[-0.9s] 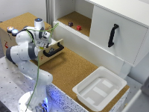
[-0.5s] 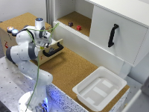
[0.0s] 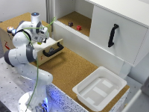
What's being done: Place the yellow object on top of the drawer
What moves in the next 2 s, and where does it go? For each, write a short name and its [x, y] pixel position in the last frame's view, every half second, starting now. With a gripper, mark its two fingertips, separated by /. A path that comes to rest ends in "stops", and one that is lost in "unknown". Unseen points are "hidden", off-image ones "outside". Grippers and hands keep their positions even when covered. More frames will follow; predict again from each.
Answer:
gripper: [42, 40]/[39, 39] [40, 31]/[37, 31] [39, 26]/[36, 26] [35, 24]/[32, 25] [36, 21]/[31, 24]

